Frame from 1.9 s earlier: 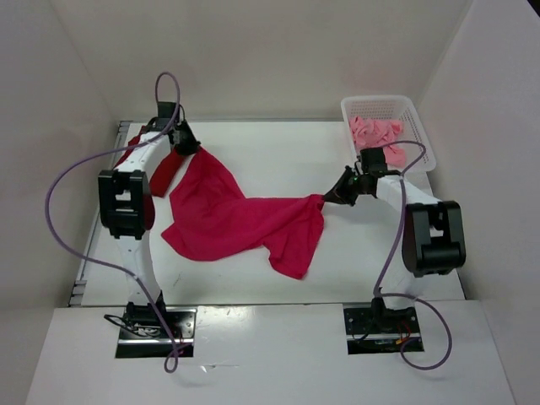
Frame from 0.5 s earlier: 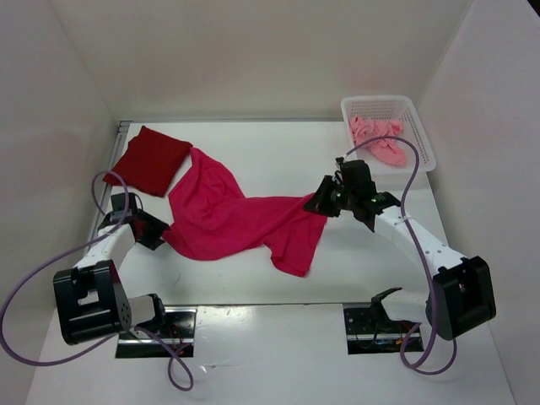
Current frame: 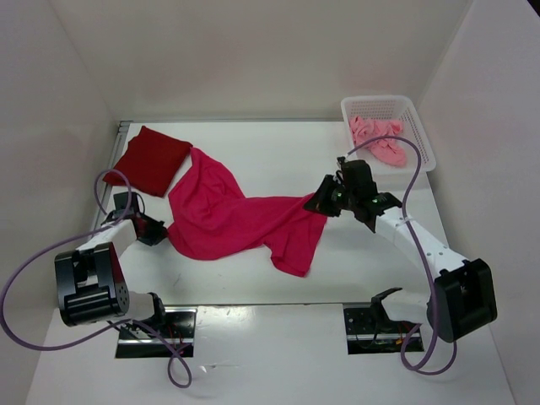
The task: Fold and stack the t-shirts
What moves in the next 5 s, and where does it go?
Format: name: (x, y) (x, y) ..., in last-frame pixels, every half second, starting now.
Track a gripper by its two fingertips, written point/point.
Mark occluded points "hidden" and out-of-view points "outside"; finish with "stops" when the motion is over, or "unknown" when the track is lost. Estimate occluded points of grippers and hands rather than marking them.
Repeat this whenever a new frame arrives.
magenta t-shirt: (240, 219) (242, 215) (242, 214) (242, 214) (249, 200) (275, 155) (249, 174) (252, 158) (254, 153) (258, 159) (265, 181)
robot's left gripper: (166, 234)/(166, 233) (156, 213)/(156, 213) (158, 207)/(158, 207) (160, 206)/(160, 206) (174, 198)/(174, 198) (84, 48)/(84, 48) (129, 85)/(129, 85) (153, 85)/(153, 85) (139, 76)/(139, 76) (161, 193)/(161, 193) (165, 216)/(165, 216)
robot's right gripper: (304, 206)/(305, 207) (313, 245)/(319, 249) (308, 264)/(315, 269) (301, 267)/(308, 272) (304, 222)/(304, 222) (399, 63)/(399, 63) (342, 60)/(342, 60) (337, 44)/(337, 44) (370, 55)/(370, 55) (352, 209)/(352, 209) (348, 234)/(348, 234)

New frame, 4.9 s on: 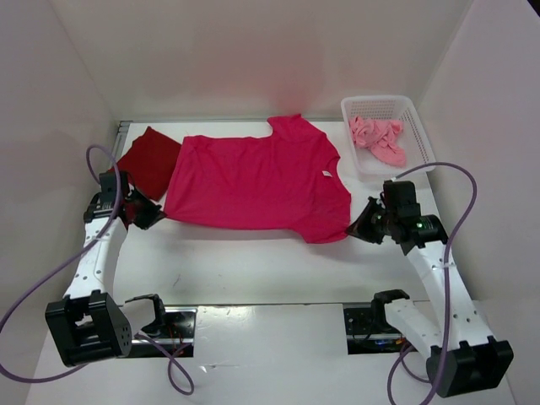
magenta t-shirt: (265, 181) (267, 180) (264, 172) (264, 171) (264, 171) (264, 171) (264, 171) (264, 172) (269, 187) (273, 201) (273, 209)
robot's left gripper: (164, 214)/(164, 214) (168, 204)/(168, 204) (172, 184)/(172, 184) (169, 180)/(173, 176) (170, 211)/(174, 206) (173, 208)/(175, 205) (175, 205)/(175, 205) (174, 205)/(174, 205) (172, 217)/(172, 217) (177, 238)/(177, 238) (163, 246)/(173, 232)
robot's right gripper: (347, 231)/(347, 231) (342, 210)/(342, 210) (336, 162)/(336, 162) (330, 155)/(336, 159) (338, 201)/(338, 201) (340, 201)/(347, 207) (340, 209)/(348, 215) (347, 207)/(347, 207) (371, 214)/(371, 214) (362, 231)/(362, 231) (366, 227)/(380, 237)

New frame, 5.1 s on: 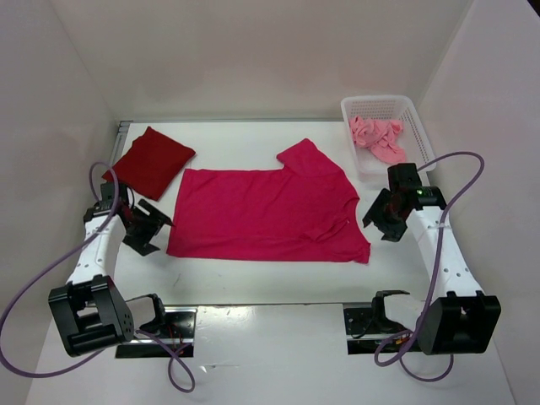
magenta t-shirt: (273, 210) (273, 210) (273, 210) (273, 210) (273, 210) (273, 210) (273, 210) (270, 213) (265, 222) stops
robot's left gripper: (159, 247)/(173, 227) (187, 216)/(187, 216) (222, 229)/(223, 229) (219, 230)/(220, 230) (218, 235)/(219, 235) (217, 234)/(218, 233) (238, 240)/(238, 240) (233, 255)/(235, 254) (204, 212)/(208, 209) (175, 184)/(182, 179) (172, 185)/(179, 180)
robot's right gripper: (366, 227)/(382, 237) (338, 232)/(338, 232) (324, 236)/(324, 236) (323, 244)/(323, 244) (316, 233)/(316, 233) (301, 203)/(301, 203) (290, 242)/(290, 242) (288, 254)/(288, 254) (288, 237)/(288, 237) (282, 222)/(282, 222) (281, 222)/(281, 222)

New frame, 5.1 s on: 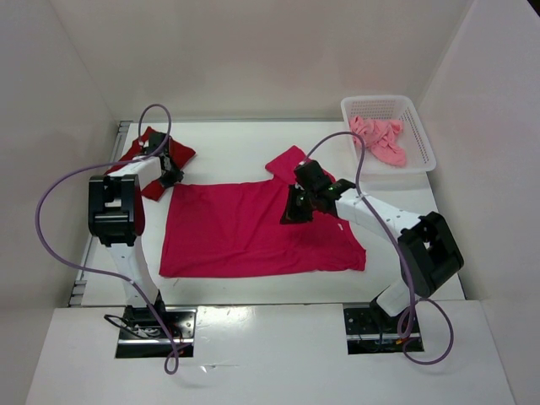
magenta t-shirt: (263, 224) (263, 224) (263, 224) (263, 224) (263, 224) (262, 230) (262, 239) stops
robot's left gripper: (174, 184)/(178, 181) (174, 184)/(174, 184) (172, 184)/(172, 184) (172, 184)/(172, 184) (171, 181)/(171, 181) (163, 184)/(163, 184) (158, 209)/(158, 209) (158, 215)/(158, 215) (184, 216)/(184, 216) (195, 216)/(196, 215) (196, 213)/(197, 213)
robot's right gripper: (282, 221)/(282, 221) (298, 174)/(305, 177) (293, 141)/(303, 144) (292, 146)/(300, 147) (298, 148)/(298, 148) (335, 170)/(335, 170) (349, 205)/(349, 205) (352, 223)/(354, 224) (320, 217)/(323, 218) (295, 229)/(306, 229) (299, 244)/(301, 244)

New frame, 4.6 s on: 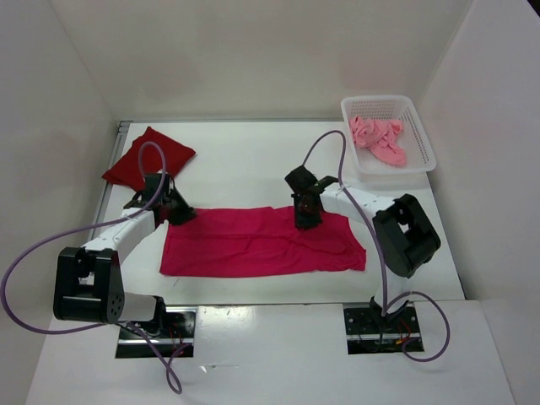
robot's left gripper: (196, 215)/(196, 214) (196, 213)/(197, 212) (205, 210)/(206, 209) (209, 211)/(210, 210) (210, 210)/(210, 209) (210, 210)/(211, 209) (210, 210)/(211, 209) (210, 210)/(211, 209) (213, 210)/(214, 209) (204, 213)/(205, 212) (195, 217)/(195, 215)
robot's right gripper: (299, 228)/(303, 228) (294, 254)/(301, 255) (312, 229)/(312, 229) (301, 234)/(313, 235) (299, 245)/(299, 245) (296, 244)/(307, 245) (302, 247)/(302, 247) (289, 264)/(291, 264) (319, 223)/(319, 223) (338, 211)/(347, 218) (336, 207)/(336, 207)

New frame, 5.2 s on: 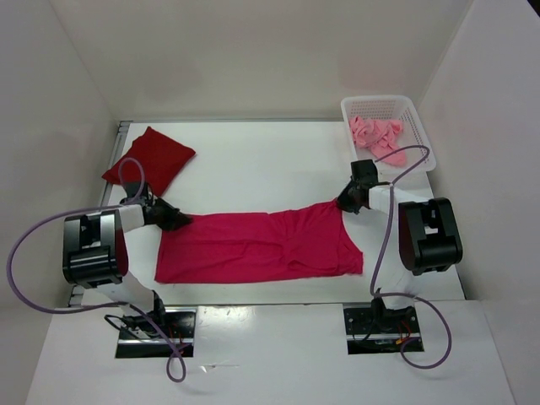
magenta t-shirt: (259, 245) (262, 244) (262, 244) (262, 244) (262, 244) (262, 244) (255, 236) (233, 208) (229, 201) stops
robot's left gripper: (190, 220)/(190, 219) (182, 224)/(183, 221) (214, 210)/(218, 207) (198, 227)/(201, 223) (204, 215)/(207, 211) (203, 212)/(206, 208) (218, 200)/(221, 198) (224, 200)/(226, 198) (221, 212)/(224, 210) (206, 213)/(208, 211) (206, 215)/(208, 213)
robot's right gripper: (339, 206)/(339, 206) (346, 199)/(352, 204) (316, 237)/(316, 237) (315, 256)/(315, 256) (287, 245)/(287, 245) (288, 254)/(289, 254) (314, 221)/(314, 221) (270, 169)/(270, 169) (252, 130)/(258, 132) (256, 244)/(265, 247) (231, 245)/(232, 245)

